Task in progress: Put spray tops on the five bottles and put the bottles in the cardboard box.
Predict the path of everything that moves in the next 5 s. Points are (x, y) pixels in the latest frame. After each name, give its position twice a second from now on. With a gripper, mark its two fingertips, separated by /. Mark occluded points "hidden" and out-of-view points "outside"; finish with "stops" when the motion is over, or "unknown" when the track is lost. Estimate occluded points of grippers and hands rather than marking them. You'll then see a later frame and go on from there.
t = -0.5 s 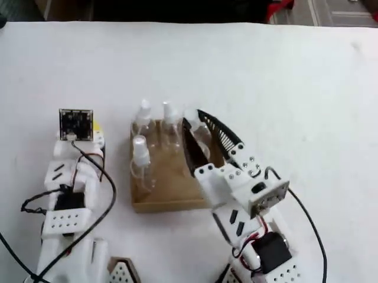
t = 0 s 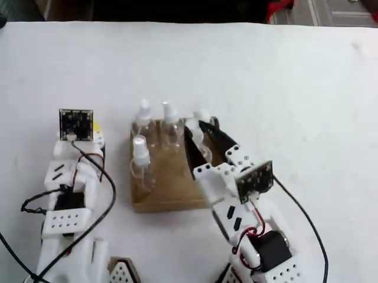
clear spray bottle: (200, 147) (203, 154) (206, 160) (209, 164) stops
left gripper: (83, 118)/(88, 118) (83, 118)/(88, 118) (83, 118)/(88, 118) (78, 117)/(82, 117) (63, 115)/(68, 115) (36, 126)/(41, 126) (34, 141)/(38, 142) (75, 159)/(79, 160) (93, 179)/(98, 179) (94, 185)/(99, 185) (94, 186)/(99, 187)
right gripper: (185, 126)/(199, 120) (189, 128)/(206, 120) (192, 131)/(212, 120) (206, 133)/(231, 121) (238, 136)/(268, 123) (270, 163)/(290, 155) (284, 186)/(293, 185) (272, 175)/(280, 174) (266, 173)/(273, 173) (268, 193)/(274, 193) (269, 195)/(275, 195)

